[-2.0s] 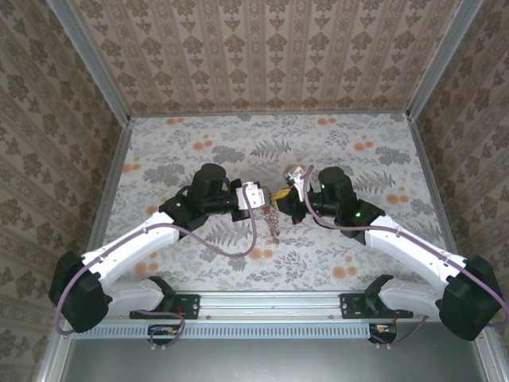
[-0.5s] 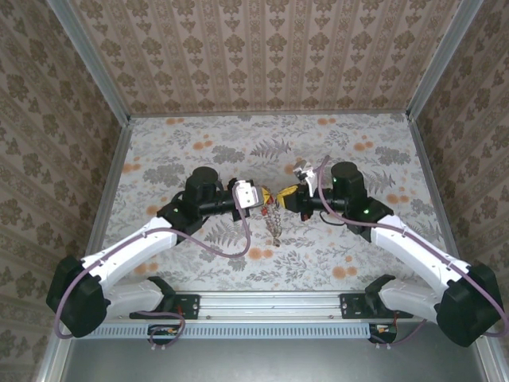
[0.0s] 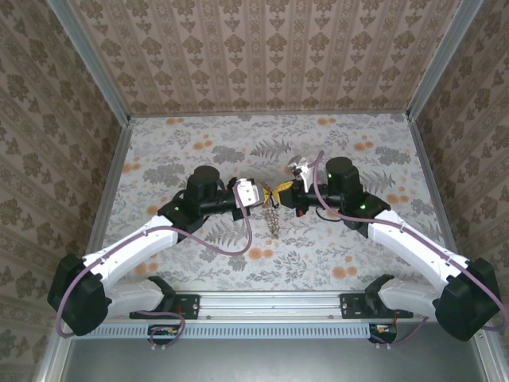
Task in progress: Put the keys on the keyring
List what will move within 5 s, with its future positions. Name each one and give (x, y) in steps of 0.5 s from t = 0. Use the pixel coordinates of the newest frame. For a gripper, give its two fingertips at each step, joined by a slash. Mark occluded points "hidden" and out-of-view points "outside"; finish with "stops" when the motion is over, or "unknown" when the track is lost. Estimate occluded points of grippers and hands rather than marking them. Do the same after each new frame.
metal keyring with small rings: (271, 212) (272, 213) (273, 212) (274, 212) (275, 211) (276, 212) (277, 213) (278, 216) (279, 220) (279, 222) (281, 224)
key with red tag: (269, 205) (263, 208) (262, 206) (263, 205) (265, 204) (265, 205) (265, 205) (268, 209) (273, 210) (277, 210) (278, 212)
key with yellow tag: (275, 196) (276, 197) (276, 196) (278, 195) (279, 194) (279, 193) (281, 197) (279, 202) (279, 205) (280, 207) (281, 208)
robot's left gripper: (268, 195)/(268, 195) (267, 194)/(267, 194) (267, 193)/(267, 193) (268, 191)/(268, 191) (269, 191)/(269, 191) (269, 190)/(269, 190) (271, 191)/(271, 191) (273, 195)/(273, 195) (276, 204)/(276, 204) stops
robot's right gripper: (273, 193)/(274, 192) (274, 193)/(274, 193) (274, 195)/(274, 195) (274, 193)/(274, 192) (278, 192)/(278, 191) (278, 191)/(278, 191) (277, 194)/(281, 190) (292, 197)/(295, 191) (288, 203)/(289, 196) (286, 207)/(287, 199) (286, 208)/(287, 202)

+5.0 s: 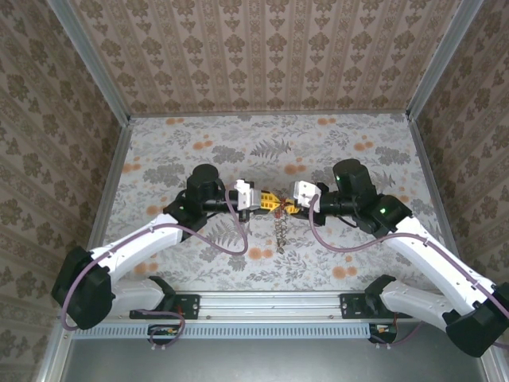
key with red tag: (278, 212) (281, 213) (283, 228) (284, 227) (282, 220) (282, 219) (279, 218) (276, 216) (276, 215) (278, 215) (288, 223)
robot's left gripper: (279, 204)/(279, 204) (280, 205)/(280, 205) (281, 206)/(281, 206) (280, 201)/(280, 207) (280, 205)/(279, 214) (282, 208)/(282, 208) (281, 206)/(281, 206) (280, 205)/(280, 205) (283, 203)/(283, 203) (282, 205)/(282, 208) (280, 205)/(279, 214)

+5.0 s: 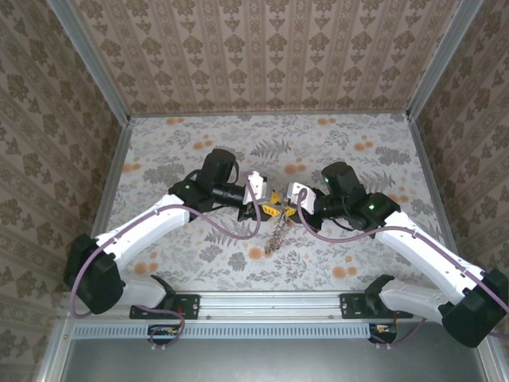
key with red tag: (288, 223) (279, 221) (284, 229) (283, 219) (277, 218) (270, 220) (280, 217) (281, 221) (282, 230) (286, 230) (276, 214)
key with yellow tag: (283, 214) (283, 215) (277, 212) (277, 210) (276, 210) (275, 210) (279, 212) (280, 212) (280, 213) (282, 213) (274, 207)
robot's left gripper: (280, 205)/(279, 214) (285, 210)/(285, 210) (282, 208)/(282, 208) (283, 204)/(283, 204) (283, 205)/(283, 205) (283, 204)/(283, 204) (280, 200)/(279, 209) (285, 203)/(284, 210) (285, 208)/(285, 208) (285, 207)/(285, 207) (281, 202)/(281, 202)

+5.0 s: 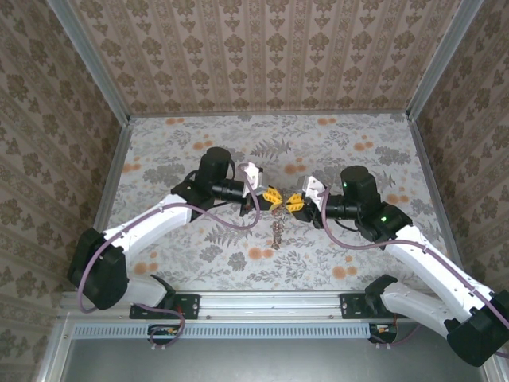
key with red tag: (276, 214) (278, 213) (280, 209) (284, 211) (289, 218) (288, 225) (286, 224) (285, 220) (289, 221) (286, 216) (288, 217)
key with yellow tag: (274, 207) (275, 205) (276, 204) (280, 205) (285, 209) (284, 214) (282, 213) (282, 213) (290, 213) stops

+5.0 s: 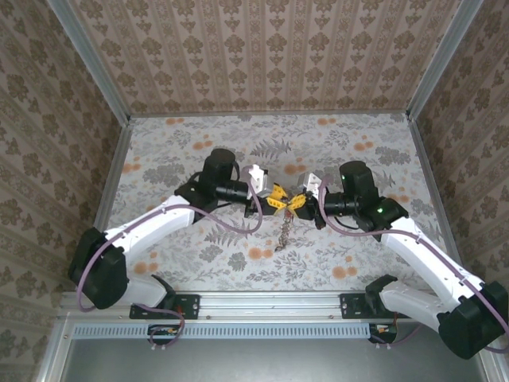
key with red tag: (288, 217) (291, 229) (293, 233) (286, 224) (280, 211) (283, 214) (286, 218) stops
key with yellow tag: (293, 211) (290, 216) (289, 217) (282, 211) (275, 205) (280, 207) (286, 210) (283, 213) (281, 214) (282, 211) (293, 211)
robot's left gripper: (286, 199)/(286, 206) (284, 201)/(283, 213) (286, 209)/(286, 212) (281, 205)/(281, 205) (281, 201)/(281, 201) (283, 202)/(283, 202) (284, 197)/(283, 204) (287, 210)/(286, 211) (286, 211)/(286, 211) (287, 206)/(287, 206) (287, 204)/(287, 204)

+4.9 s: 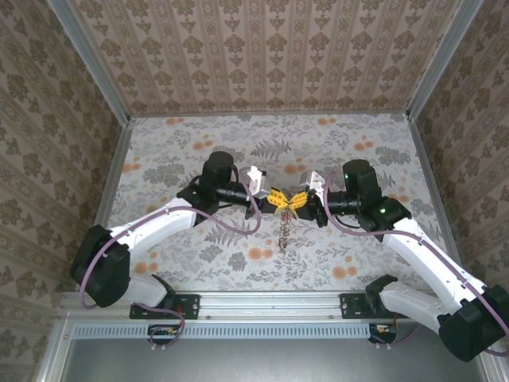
metal keyring with small rings: (285, 223) (289, 226) (289, 228) (285, 228) (284, 224) (283, 220) (284, 215) (285, 210) (282, 214) (280, 223) (285, 225)
key with red tag: (285, 217) (286, 218) (286, 221) (287, 222) (289, 227) (291, 229) (291, 215) (290, 201) (288, 208) (285, 216) (290, 216)
key with yellow tag: (293, 211) (293, 213) (291, 215) (289, 215) (282, 210) (277, 206) (278, 203) (279, 200) (279, 202) (276, 209) (279, 213)
robot's right gripper: (288, 207)/(289, 205) (290, 210)/(290, 209) (291, 212)/(291, 211) (290, 209)/(290, 209) (294, 219)/(297, 209) (287, 212)/(290, 202) (283, 211)/(287, 201) (284, 212)/(288, 204) (289, 207)/(289, 207) (292, 207)/(293, 206) (297, 208)/(298, 207)

